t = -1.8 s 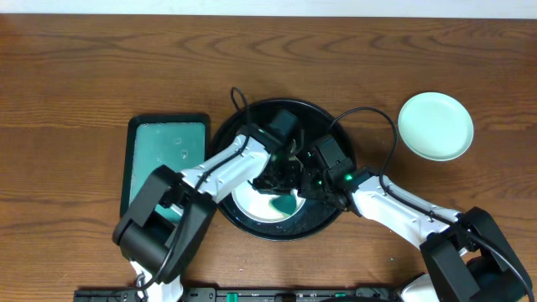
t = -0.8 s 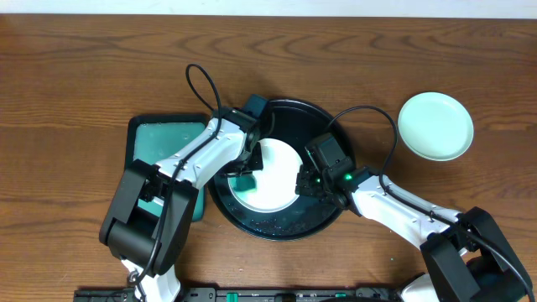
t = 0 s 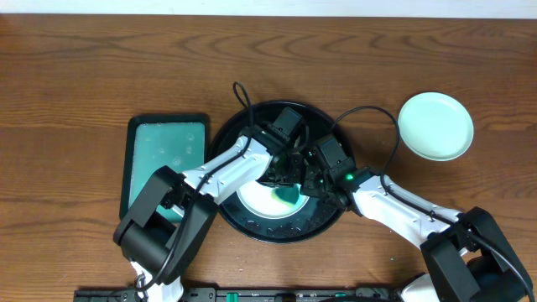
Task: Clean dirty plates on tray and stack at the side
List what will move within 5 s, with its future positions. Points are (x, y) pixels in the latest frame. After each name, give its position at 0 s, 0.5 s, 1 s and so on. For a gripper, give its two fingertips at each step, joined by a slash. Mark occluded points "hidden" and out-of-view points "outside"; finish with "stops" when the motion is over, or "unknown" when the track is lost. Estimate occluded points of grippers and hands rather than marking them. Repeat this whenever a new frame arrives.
white plate: (272, 183) (268, 177) (265, 174) (265, 175) (265, 175) (265, 176) (265, 177) (264, 177) (265, 171) (267, 164) (266, 160)
green and yellow sponge: (287, 185) (282, 170) (244, 159) (249, 172) (211, 159) (174, 161) stops
robot's left gripper: (292, 181)/(294, 181) (276, 164)/(278, 164) (236, 158)/(238, 158) (248, 174)/(250, 173) (207, 153)/(209, 153) (167, 159)/(168, 158) (167, 169)/(177, 165) (152, 158)/(182, 145) (140, 171)/(174, 153) (143, 174)/(177, 157) (144, 177)/(177, 159)
robot's right gripper: (308, 183)/(308, 183) (304, 183)/(304, 183) (302, 182)/(302, 182) (302, 182)/(302, 182) (302, 183)/(302, 183) (302, 183)/(302, 183) (302, 183)/(302, 183) (302, 183)/(302, 183) (297, 184)/(297, 184) (304, 168)/(304, 168) (308, 147)/(308, 147)

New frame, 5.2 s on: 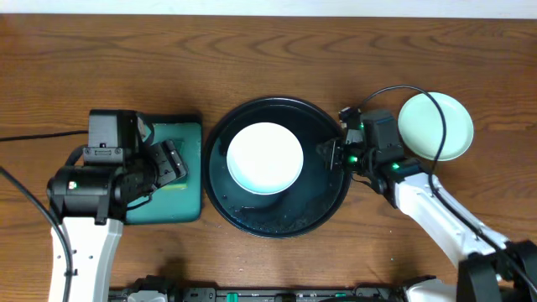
white plate: (265, 159) (265, 159) (264, 158) (262, 157) (262, 159) (262, 174) (266, 167) (293, 156) (316, 153) (323, 144) (331, 132)
robot's right gripper: (319, 147)/(320, 148) (306, 152)/(322, 155) (289, 154)/(305, 156) (291, 156)/(298, 157) (295, 156)/(295, 156) (301, 181)/(301, 181) (295, 150)/(295, 150) (331, 154)/(331, 154) (354, 145)/(354, 145) (359, 121)/(359, 121) (351, 114)/(351, 114)

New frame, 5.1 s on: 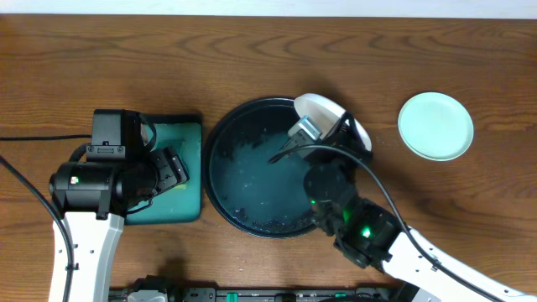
white plate: (332, 129) (319, 134) (306, 137) (293, 147) (310, 140) (282, 137) (352, 113) (392, 108) (417, 110) (442, 112) (438, 118)
robot's right gripper: (347, 115)/(347, 115) (326, 124)/(326, 124) (323, 122)/(323, 122) (319, 135)/(319, 135) (343, 124)/(343, 124) (311, 135)/(311, 135) (384, 121)/(384, 121) (474, 154)/(474, 154) (485, 162)/(485, 162) (467, 139)/(467, 139) (466, 143)/(466, 143)

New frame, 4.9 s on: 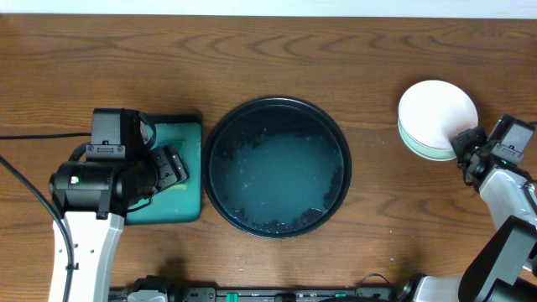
robot's left gripper: (146, 183)/(180, 166) (145, 185)/(180, 168) (144, 181)/(179, 165) (131, 174)/(169, 158) (95, 235)/(140, 223) (95, 249)/(140, 237) stops
robot's right gripper: (464, 142)/(464, 142) (461, 146)/(464, 152) (457, 126)/(470, 147) (479, 85)/(515, 112) (480, 85)/(517, 112) (473, 97)/(508, 123) (471, 99)/(507, 126) (471, 99)/(507, 126) (459, 107)/(496, 133) (412, 121)/(461, 126) (415, 175)/(465, 173)

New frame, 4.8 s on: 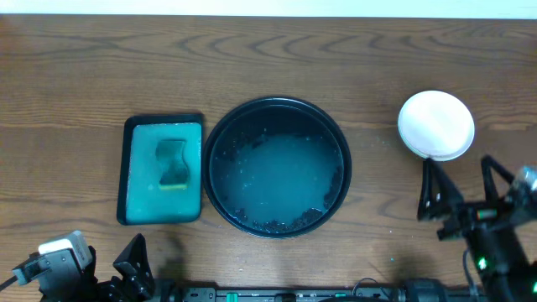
robot's left gripper: (95, 249)/(140, 237) (95, 249)/(140, 237) (95, 249)/(140, 237) (95, 249)/(140, 237) (95, 249)/(140, 237) (95, 249)/(140, 237) (95, 249)/(140, 237) (95, 248)/(140, 236) (91, 187)/(136, 178) (132, 163)/(169, 163) (150, 167)/(182, 166)
robot's right gripper: (427, 160)/(481, 159) (404, 176)/(452, 170) (393, 167)/(438, 159) (384, 170)/(429, 165) stops

